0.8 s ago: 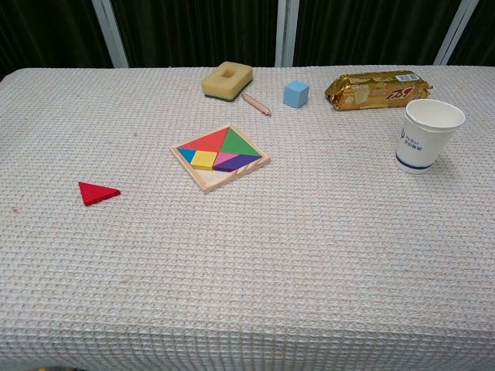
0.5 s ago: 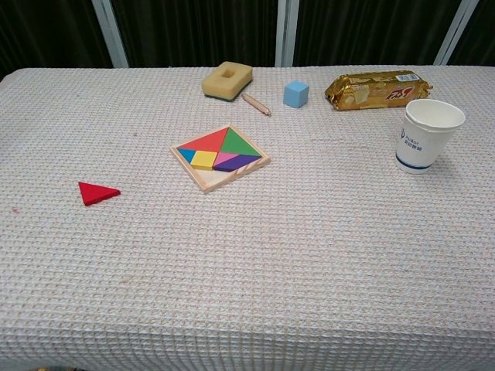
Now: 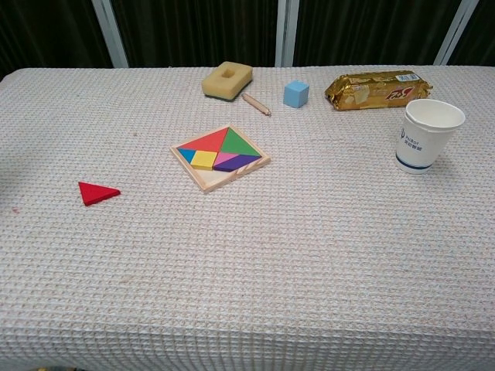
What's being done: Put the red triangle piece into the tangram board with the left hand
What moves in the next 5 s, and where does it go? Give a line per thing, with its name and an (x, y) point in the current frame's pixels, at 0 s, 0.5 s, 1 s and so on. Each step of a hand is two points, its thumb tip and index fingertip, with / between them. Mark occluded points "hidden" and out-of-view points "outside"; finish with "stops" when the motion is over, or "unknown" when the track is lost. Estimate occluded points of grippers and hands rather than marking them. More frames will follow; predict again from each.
red triangle piece: (96, 193) (96, 193) (96, 193) (96, 193) (96, 193) (96, 193) (97, 193) (100, 188) (132, 172) (182, 172) (200, 170)
left robot hand: outside (8, 220)/(61, 139) (56, 218)/(101, 157) (73, 216)/(109, 166) (80, 210)/(107, 174) (85, 208)/(106, 181) (88, 207)/(106, 184) (91, 203)/(108, 179) (123, 186)/(139, 163) (174, 185)/(190, 163) (194, 183)/(208, 162)

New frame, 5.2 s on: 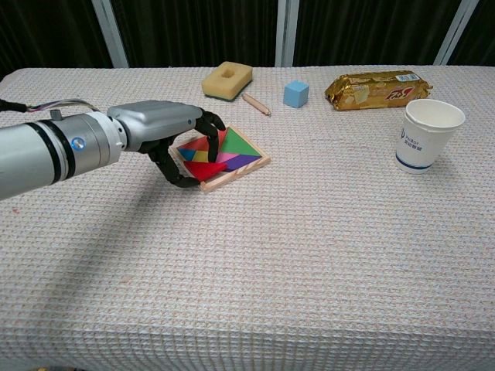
left robot hand: (198, 182)/(212, 161) (199, 179)/(210, 158) (205, 184)/(216, 162) (208, 185)/(219, 162) (208, 181)/(226, 151) (215, 181)/(241, 132) (228, 179)/(253, 127) (227, 177)/(251, 126) (218, 175)/(241, 123) (206, 165)/(230, 112) (202, 151)/(225, 96)

